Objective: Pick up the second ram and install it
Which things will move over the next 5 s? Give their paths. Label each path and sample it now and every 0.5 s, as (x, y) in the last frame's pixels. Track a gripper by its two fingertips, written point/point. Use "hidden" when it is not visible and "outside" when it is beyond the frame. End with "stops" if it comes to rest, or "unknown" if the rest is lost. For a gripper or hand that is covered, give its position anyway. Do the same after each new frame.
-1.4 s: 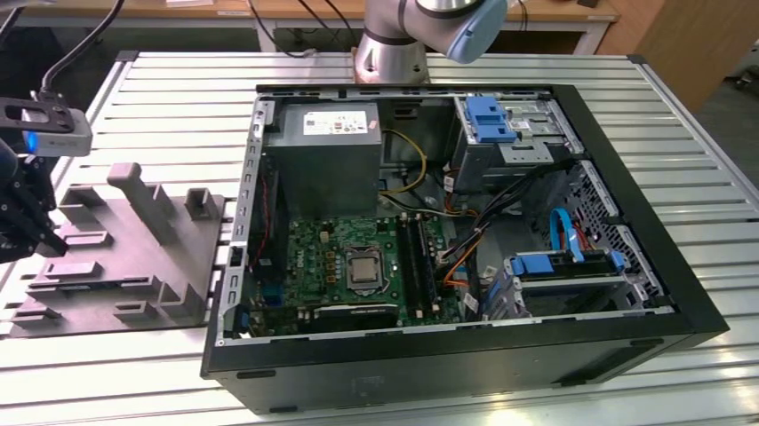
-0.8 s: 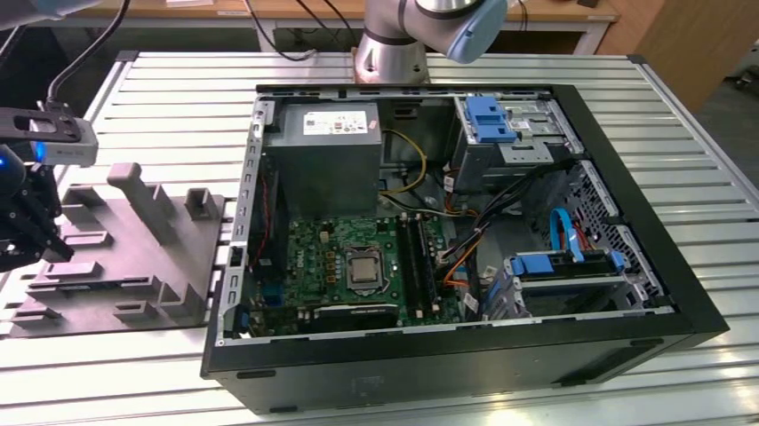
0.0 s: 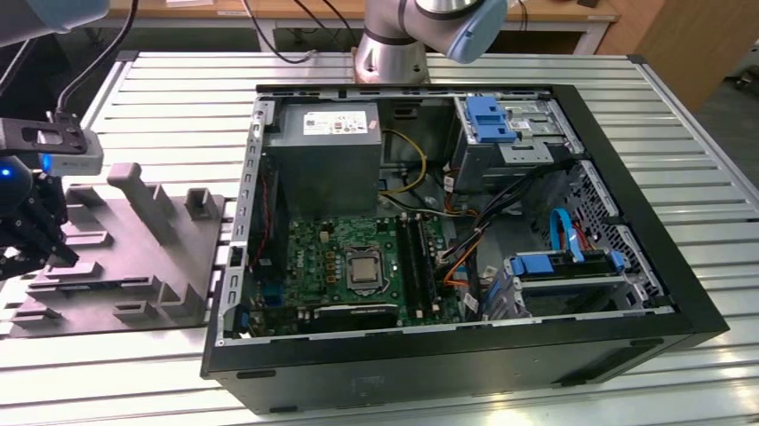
gripper: (74, 273)/(74, 273) (77, 276)/(77, 276) (80, 278)/(80, 278) (84, 281)/(84, 281) (83, 283)/(83, 283) (83, 284)/(83, 284) (85, 286)/(85, 286) (86, 287)/(86, 287) (86, 286)/(86, 287) (89, 280)/(83, 294) (90, 274)/(81, 299)

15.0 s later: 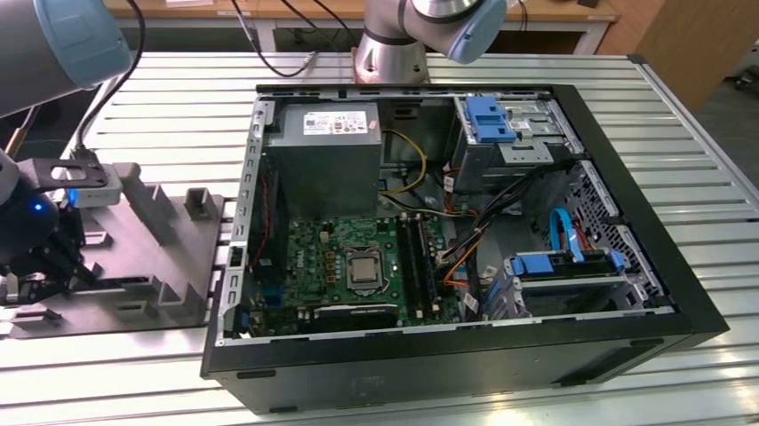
RAM stick: (90, 285) (87, 282) (84, 279) (80, 276) (75, 272) (68, 266) (61, 258) (53, 250) (45, 242) (34, 232) (23, 221)
gripper: (91, 291)/(91, 292) (90, 290)/(90, 291) (87, 287)/(86, 288) (82, 283)/(82, 284) (76, 278)/(76, 280) (70, 273)/(70, 274) (61, 265)/(61, 266) (53, 258)/(52, 259) (43, 250)/(42, 251) (31, 240)/(30, 241) (18, 230)/(17, 231)

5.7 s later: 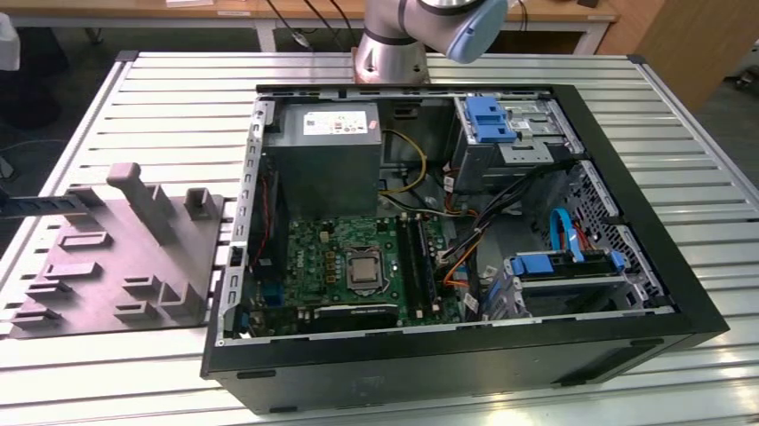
RAM stick: (7, 207) (4, 194) (1, 180) (0, 168) (0, 166) (0, 165) (0, 164) (10, 164) (21, 164) (31, 163) (54, 163)
gripper: outside outside outside outside outside outside outside outside (4, 173)/(3, 175) (27, 172)/(26, 174) (50, 171)/(50, 173)

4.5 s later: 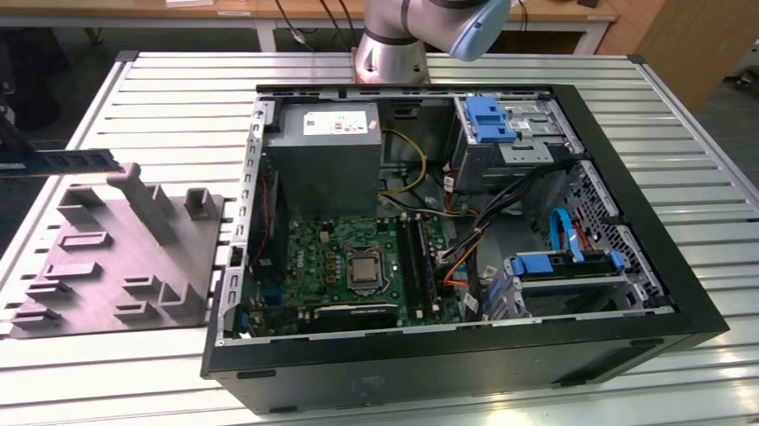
RAM stick: (31, 163) (54, 163) (77, 162) (97, 161) (116, 160) (135, 160) (160, 159) (184, 158) (209, 157) (234, 157) (260, 156)
gripper: (27, 172)/(26, 174) (50, 171)/(50, 173) (74, 170)/(73, 172) (93, 169)/(93, 171) (115, 169)/(115, 170) (139, 168)/(138, 169) (162, 167)/(162, 168) (186, 166)/(186, 167) (212, 165)/(212, 166) (239, 164)/(238, 165) (262, 163)/(262, 164)

